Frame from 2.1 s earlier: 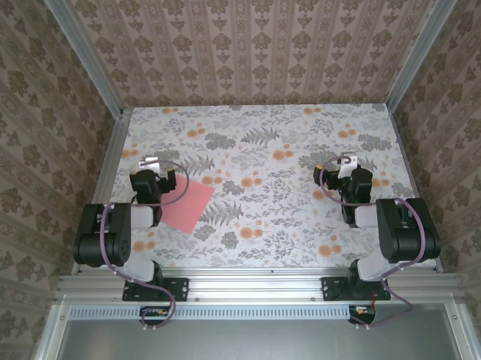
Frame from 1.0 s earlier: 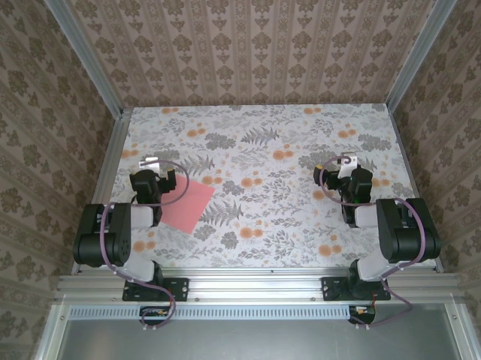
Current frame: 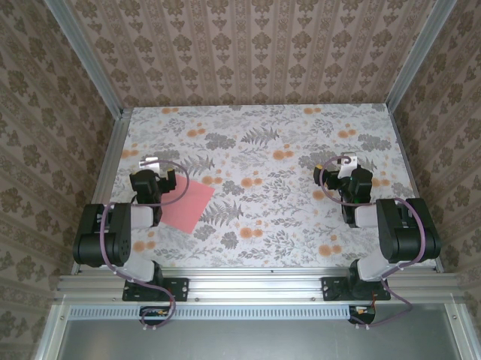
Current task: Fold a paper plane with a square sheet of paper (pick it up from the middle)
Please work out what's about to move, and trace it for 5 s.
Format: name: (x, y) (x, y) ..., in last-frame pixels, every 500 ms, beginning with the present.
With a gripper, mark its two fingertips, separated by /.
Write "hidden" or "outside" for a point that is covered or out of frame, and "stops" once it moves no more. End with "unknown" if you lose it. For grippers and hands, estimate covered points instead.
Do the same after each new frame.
pink square paper sheet: (180, 202) (180, 202) (180, 202) (180, 202) (180, 202) (181, 202) (206, 196) (229, 192) (239, 191) (249, 191) (262, 195)
robot's left gripper: (140, 173)/(166, 170) (140, 173)/(166, 170) (125, 157)/(154, 152) (128, 191)/(150, 174) (155, 210)/(175, 194) (177, 192)/(200, 182) (201, 190)/(225, 186) (254, 186)/(277, 191) (193, 182)/(217, 176) (176, 196)/(200, 189) (178, 194)/(202, 187)
robot's right gripper: (319, 166)/(343, 163) (318, 167)/(343, 164) (330, 147)/(355, 152) (250, 165)/(264, 168) (200, 192)/(213, 191) (226, 193)/(240, 193) (253, 195)/(269, 196) (292, 197)/(308, 202) (251, 192)/(266, 193) (240, 202)/(254, 202) (258, 204)/(275, 201)

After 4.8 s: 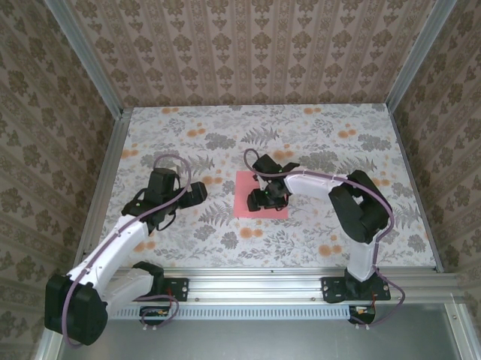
pink square paper sheet: (262, 194) (262, 195) (262, 195) (262, 197) (263, 197) (263, 197) (263, 198) (260, 193) (246, 189) (255, 195) (261, 199)
robot's left gripper: (176, 196)/(201, 189) (181, 193)/(205, 187) (183, 195)/(206, 189) (185, 196)/(208, 190) (186, 196)/(209, 190) (187, 196)/(209, 190) (188, 197)/(210, 191) (188, 196)/(210, 190) (188, 196)/(210, 189) (207, 195)/(230, 192) (224, 193)/(241, 190)
robot's right gripper: (253, 208)/(267, 207) (250, 184)/(270, 183) (250, 192)/(272, 190) (251, 198)/(270, 193) (250, 196)/(272, 190) (251, 199)/(272, 195) (253, 198)/(268, 196) (252, 193)/(261, 191) (240, 188)/(249, 189) (259, 194)/(272, 199) (270, 196)/(282, 199)

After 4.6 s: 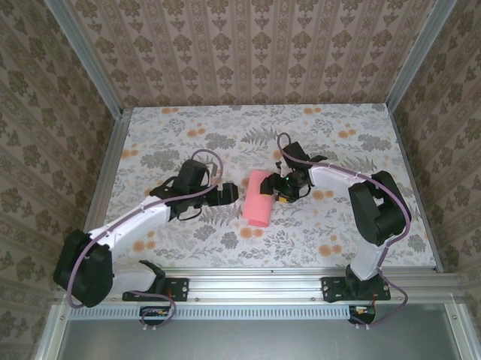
robot's left gripper: (212, 195)/(235, 193) (227, 191)/(242, 189) (233, 189)/(246, 187) (234, 188)/(247, 186) (235, 189)/(249, 187) (236, 190)/(249, 188) (232, 190)/(244, 187) (228, 189)/(240, 186) (237, 188)/(242, 187) (256, 190)/(256, 189) (258, 196)/(258, 196)
robot's right gripper: (262, 194)/(275, 199) (272, 196)/(284, 200) (271, 200)/(283, 203) (267, 199)/(279, 202) stops

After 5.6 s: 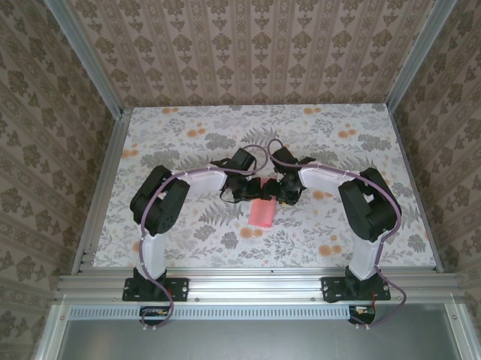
robot's right gripper: (266, 199)/(281, 202) (274, 189)/(284, 192) (267, 193)/(271, 195) (267, 194)/(272, 196) (267, 194)/(272, 196) (267, 195)/(272, 197) (268, 197)/(273, 199) (268, 196)/(273, 198) (268, 198)/(273, 200) stops

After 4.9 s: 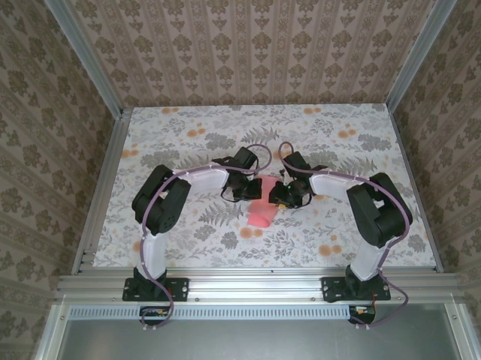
robot's right gripper: (271, 202)/(276, 204) (265, 200)/(270, 202) (267, 207)/(272, 210) (266, 212)/(271, 214) (266, 213)/(270, 215) (266, 222)/(270, 224) (264, 223)/(269, 225) (266, 223)/(272, 225) (265, 213)/(270, 215) (267, 202)/(272, 204) (268, 201)/(273, 204)

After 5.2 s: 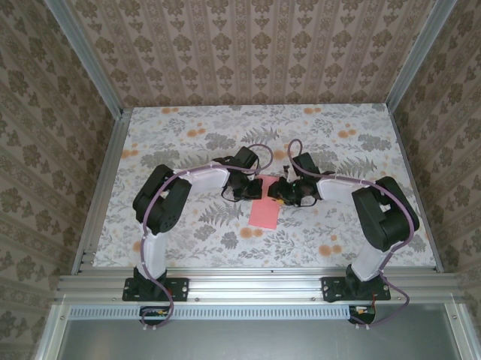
robot's right gripper: (268, 196)/(273, 199) (271, 192)/(276, 195) (269, 182)/(273, 185) (273, 185)/(277, 189) (272, 176)/(276, 180) (274, 180)/(279, 183) (276, 177)/(281, 181) (277, 178)/(282, 182) (279, 178)/(283, 182) (278, 175)/(282, 179) (278, 189)/(283, 193)

